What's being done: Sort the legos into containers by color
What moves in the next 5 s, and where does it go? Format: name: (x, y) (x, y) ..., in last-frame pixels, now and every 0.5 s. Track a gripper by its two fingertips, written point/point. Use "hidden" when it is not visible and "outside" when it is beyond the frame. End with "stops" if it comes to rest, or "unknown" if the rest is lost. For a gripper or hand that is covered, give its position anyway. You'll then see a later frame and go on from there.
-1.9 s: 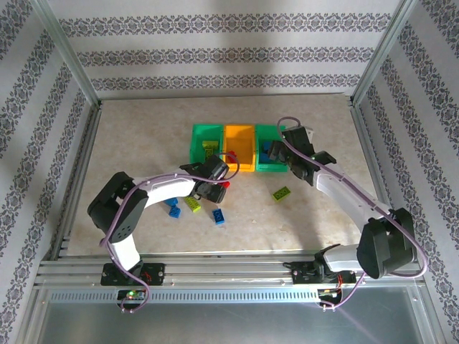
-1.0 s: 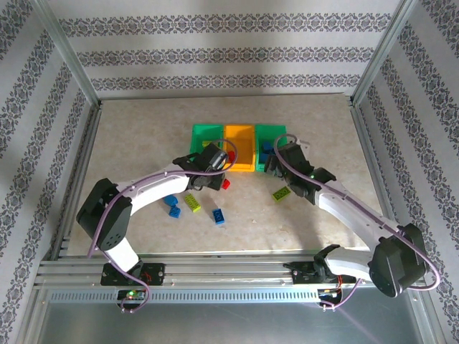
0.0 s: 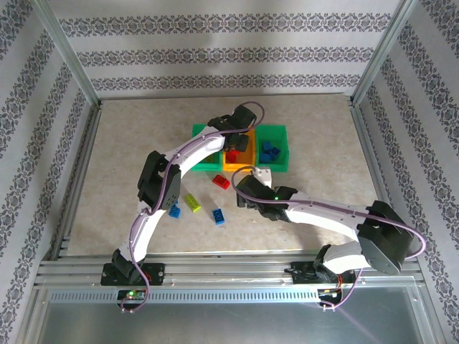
robot's left gripper: (229, 141)/(240, 144) (221, 137)/(240, 143) (194, 135)/(220, 139) (164, 146)/(191, 144) (155, 155)/(182, 152) (155, 161)/(182, 157) (157, 166)/(183, 162) (160, 167)/(186, 163) (168, 171)/(193, 167) (177, 175)/(201, 173) (193, 178)/(218, 179)
robot's right gripper: (244, 194)/(270, 193) (221, 206)/(243, 201) (214, 216)/(229, 211) (214, 220)/(226, 216) (222, 215)/(229, 213) (249, 175)/(255, 174) (264, 146)/(270, 146) (265, 140)/(272, 141) (265, 139)/(273, 140) (270, 134)/(282, 135) (271, 129)/(286, 131)

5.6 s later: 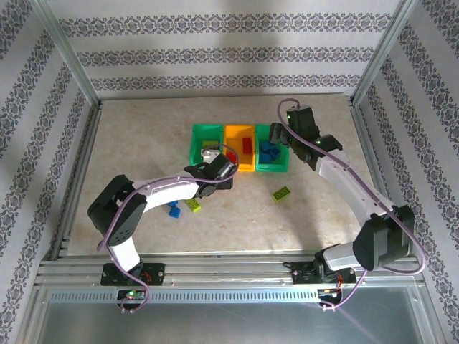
red lego brick: hidden (221, 181) hidden hidden hidden hidden hidden hidden (236, 149) stops
robot's left gripper: (200, 176)/(225, 177) (203, 175)/(228, 175) (203, 182)/(224, 183) (206, 184)/(219, 185) (210, 184)/(217, 185) (211, 173)/(219, 174) (237, 139)/(244, 140) (235, 138)/(243, 140) (230, 140)/(242, 143) (225, 130)/(243, 133) (158, 151)/(183, 143)
robot's right gripper: (277, 131)/(304, 136) (280, 131)/(308, 137) (280, 131)/(308, 138) (281, 131)/(307, 138) (282, 134)/(309, 141) (286, 149)/(313, 156) (295, 161)/(319, 172) (297, 163)/(321, 175) (297, 163)/(321, 175) (285, 162)/(308, 170) (239, 171)/(259, 170)

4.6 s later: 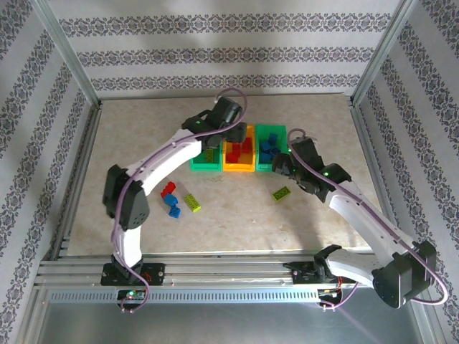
robot's left gripper: (219, 128)/(239, 131) (147, 156)/(172, 146) (122, 170)/(142, 155) (117, 174)/(137, 157) stops
robot's right gripper: (280, 162)/(302, 168) (227, 174)/(246, 172) (177, 202)/(190, 195) (169, 216)/(180, 205) (171, 216)/(180, 206) (173, 217)/(178, 211) (191, 198)/(197, 194) (242, 162)/(249, 161) (266, 144)/(272, 144) (267, 145)/(275, 145) (265, 146)/(277, 146)

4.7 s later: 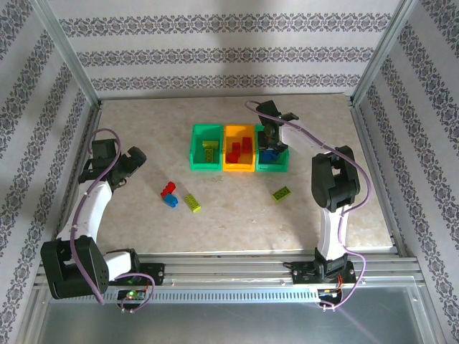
lime green lego brick: (281, 193) (281, 193) (281, 193) (281, 193) (281, 193) (281, 193) (273, 191) hidden hidden (204, 153) (204, 153)
robot's left gripper: (121, 175)/(140, 158) (120, 174)/(139, 157) (120, 174)/(139, 157) (124, 177)/(142, 160) (125, 178)/(143, 161) (125, 177)/(143, 160) (125, 177)/(143, 160) (125, 177)/(143, 160) (125, 177)/(143, 160) (125, 177)/(143, 160) (127, 180)/(147, 164)
robot's right gripper: (265, 147)/(276, 147) (267, 141)/(278, 142) (273, 163)/(288, 164) (275, 187)/(298, 193) (273, 190)/(292, 196) (273, 193)/(285, 198) (267, 192)/(274, 194) (230, 163)/(237, 163) (206, 147)/(213, 146) (199, 151)/(212, 147) (198, 147)/(212, 144)

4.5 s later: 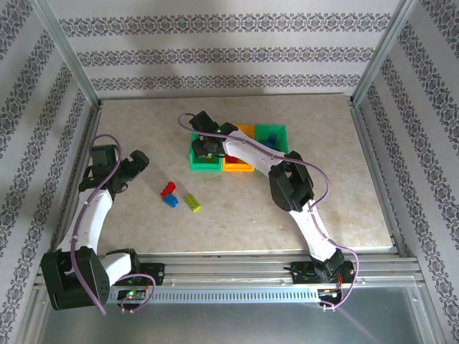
red lego brick: (168, 189) (168, 189) (168, 189) (168, 189) (168, 189) (168, 189) hidden hidden hidden (244, 154) hidden
robot's left gripper: (125, 177)/(143, 160) (127, 180)/(146, 164) (146, 186)/(171, 182) (155, 189)/(175, 188) (161, 190)/(175, 189) (163, 187)/(169, 187) (164, 169)/(169, 169) (197, 147)/(202, 148) (232, 138)/(237, 139) (240, 142)/(248, 144) (232, 136)/(246, 140)
robot's right gripper: (200, 151)/(212, 147) (198, 148)/(212, 144) (217, 151)/(239, 149) (230, 161)/(256, 159) (235, 160)/(262, 160) (236, 160)/(263, 160) (240, 158)/(267, 159) (250, 154)/(278, 156) (261, 153)/(290, 158) stops

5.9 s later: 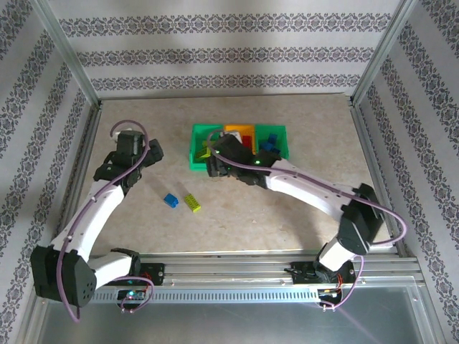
lime green lego brick: (192, 203) (192, 203) (192, 203) (193, 202) (194, 201) hidden hidden hidden (201, 144) stops
robot's left gripper: (128, 158)/(154, 147) (118, 177)/(141, 163) (118, 181)/(140, 166) (119, 183)/(141, 167) (119, 183)/(140, 167) (120, 183)/(141, 167) (121, 183)/(142, 167) (122, 182)/(143, 167) (123, 181)/(145, 167) (140, 190)/(163, 179) (157, 200)/(180, 193)
robot's right gripper: (213, 164)/(237, 160) (185, 194)/(204, 186) (184, 207)/(199, 198) (189, 205)/(196, 201) (194, 195)/(199, 192) (196, 144)/(202, 142) (199, 136)/(204, 134) (200, 138)/(208, 135) (199, 138)/(211, 134) (201, 132)/(221, 125) (226, 143)/(253, 138)

